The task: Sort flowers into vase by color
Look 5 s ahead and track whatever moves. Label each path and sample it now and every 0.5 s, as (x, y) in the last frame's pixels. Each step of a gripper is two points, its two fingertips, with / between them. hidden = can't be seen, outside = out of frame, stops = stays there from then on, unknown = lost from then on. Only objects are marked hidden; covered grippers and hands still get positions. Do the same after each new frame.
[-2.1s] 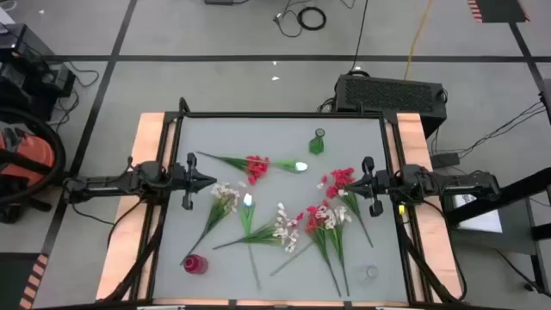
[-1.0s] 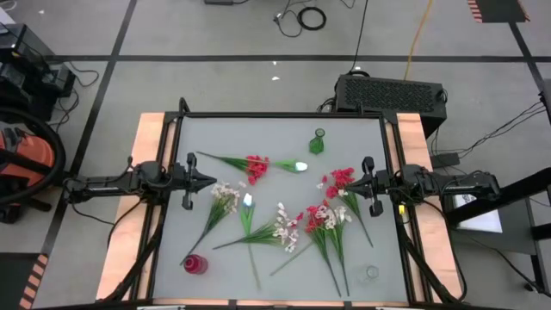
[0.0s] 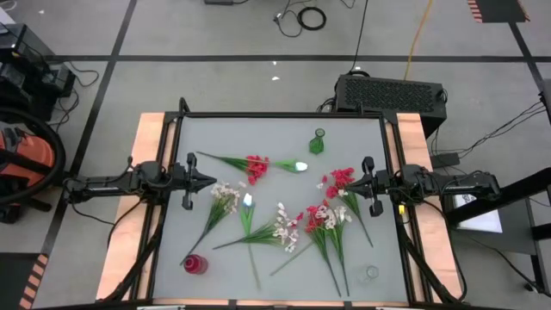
red flower bunch: (347, 196) (347, 196) (347, 196) (347, 196) (347, 196) (347, 196) (347, 196) (347, 196) (348, 196) (350, 192) (332, 152)
robot's left gripper: (217, 181)/(217, 182) (217, 181)/(217, 182) (217, 181)/(217, 182) (217, 181)/(217, 182) (216, 179)/(215, 180) (216, 180)/(215, 181) (217, 182)/(216, 183) (217, 182)/(217, 183) (217, 183)/(217, 184) (216, 180)/(216, 181) (214, 166)/(214, 167)
robot's right gripper: (344, 188)/(344, 188) (345, 187)/(345, 187) (354, 178)/(354, 178) (356, 138)/(356, 138) (333, 155)/(333, 155) (350, 175)/(350, 174) (354, 195)/(361, 190) (349, 200)/(357, 193) (348, 199)/(353, 195) (353, 193)/(353, 192) (332, 160)/(332, 160)

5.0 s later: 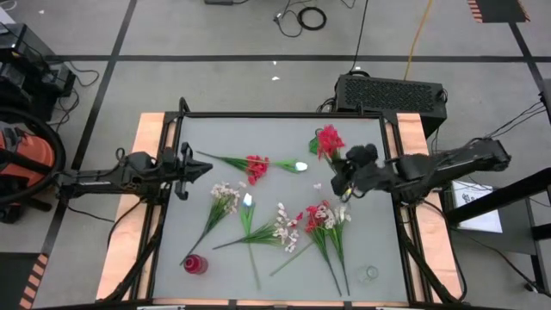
red flower bunch: (332, 152) (328, 127) (296, 143) (293, 144) (292, 145) (293, 140) (294, 112) (301, 90) (309, 95) (313, 106) (316, 112)
robot's left gripper: (214, 166)/(214, 167) (235, 159)/(235, 163) (265, 155)/(266, 164) (284, 153)/(284, 171) (303, 153)/(302, 172) (300, 159)/(300, 161) (294, 124)/(294, 125) (314, 105)/(314, 106) (315, 107)/(315, 108) (317, 114)/(318, 118) (307, 122)/(311, 134)
robot's right gripper: (332, 160)/(332, 160) (324, 138)/(324, 137) (296, 152)/(297, 151) (292, 154)/(293, 153) (292, 155)/(292, 154) (293, 153)/(294, 152) (316, 153)/(323, 141) (328, 170)/(334, 159) (335, 171)/(341, 162) stops

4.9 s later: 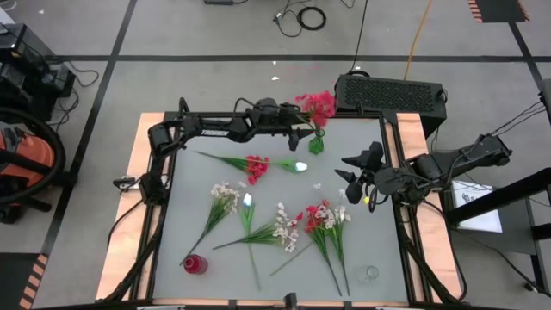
red flower bunch: (243, 165) (243, 165) (243, 165) (243, 165) (243, 165) (244, 163) (249, 158) (264, 152) (282, 161) (308, 151) (341, 128)
robot's left gripper: (310, 122)/(313, 132) (271, 137)/(273, 152) (240, 160)/(239, 174) (238, 160)/(238, 169) (239, 161)/(238, 170) (240, 165)/(239, 166) (242, 160)/(242, 161) (266, 163)/(265, 165) (284, 171)/(283, 173) (287, 163)/(285, 169) (269, 150)/(265, 170)
robot's right gripper: (335, 170)/(341, 160) (333, 174)/(339, 164) (329, 178)/(334, 169) (329, 178)/(334, 168) (329, 178)/(334, 168) (325, 178)/(330, 168) (305, 183)/(310, 172) (279, 174)/(285, 158) (273, 181)/(277, 163) (276, 166)/(276, 165) (318, 143)/(318, 143)

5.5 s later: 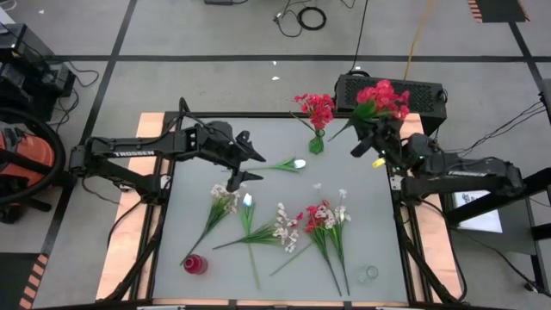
red flower bunch: (374, 105) (369, 103) (360, 101) (349, 104) (338, 118) stops
robot's left gripper: (265, 162)/(262, 178) (266, 164)/(263, 181) (270, 164)/(266, 181) (270, 164)/(267, 181) (270, 164)/(267, 181) (269, 167)/(265, 183) (268, 169)/(265, 185) (269, 178)/(264, 194) (269, 180)/(264, 197) stops
robot's right gripper: (351, 114)/(351, 113) (348, 109)/(349, 109) (341, 107)/(342, 107) (332, 112)/(333, 112) (324, 120)/(330, 118) (330, 136)/(340, 129) (336, 166)/(343, 155) (322, 217)/(330, 204) (314, 246)/(326, 232) (315, 246)/(326, 236) (318, 240)/(319, 239)

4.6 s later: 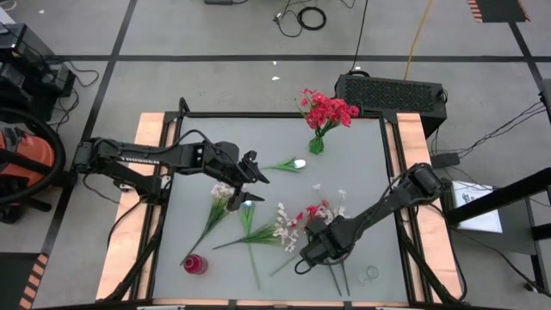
red flower bunch: (319, 237) (316, 234) (311, 186) (302, 155) (289, 156) (297, 158) (300, 154) (309, 142) (330, 134) (338, 129) (335, 125)
robot's left gripper: (269, 184)/(263, 200) (268, 184)/(263, 201) (273, 181)/(268, 198) (290, 161)/(287, 181) (292, 171)/(291, 178) (287, 171)/(287, 172) (286, 164)/(286, 166) (283, 159)/(282, 168) (271, 148)/(273, 163) stops
robot's right gripper: (316, 245)/(325, 237) (317, 238)/(318, 238) (313, 187)/(313, 186) (294, 162)/(294, 162) (283, 162)/(283, 161) (291, 169)/(294, 157) (285, 164)/(289, 149) (294, 152)/(294, 152) (324, 137)/(324, 137) (329, 128)/(329, 128) (324, 127)/(324, 127)

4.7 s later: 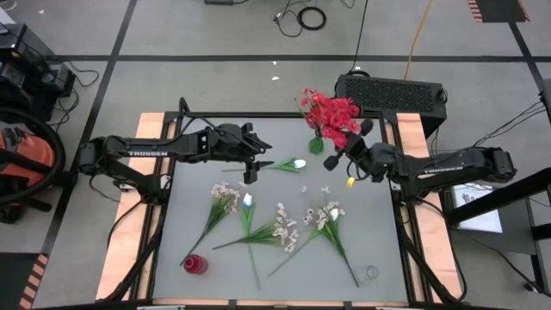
red flower bunch: (319, 112) (321, 107) (323, 103) (328, 98) stops
red flower bunch: (336, 114) (337, 106) (339, 99) (344, 96) stops
red flower bunch: (337, 127) (334, 123) (331, 120) (337, 116) (343, 110) (344, 105) (341, 106) stops
green glass vase: (317, 143) (318, 139) (320, 134) (325, 128) stops
robot's left gripper: (272, 147)/(273, 162) (272, 148)/(273, 162) (271, 148)/(273, 163) (271, 149)/(272, 163) (271, 149)/(272, 163) (271, 149)/(272, 164) (270, 150)/(271, 165) (269, 151)/(270, 165) (267, 149)/(270, 163) (266, 170)/(268, 183) (237, 190)/(243, 202)
robot's right gripper: (326, 127)/(326, 127) (322, 129)/(322, 129) (323, 128)/(323, 127) (327, 123)/(327, 123) (338, 114)/(338, 113) (337, 113)/(337, 113) (334, 119)/(338, 117) (342, 129)/(353, 123) (341, 159)/(348, 152) (337, 175)/(342, 168) (325, 186)/(329, 178)

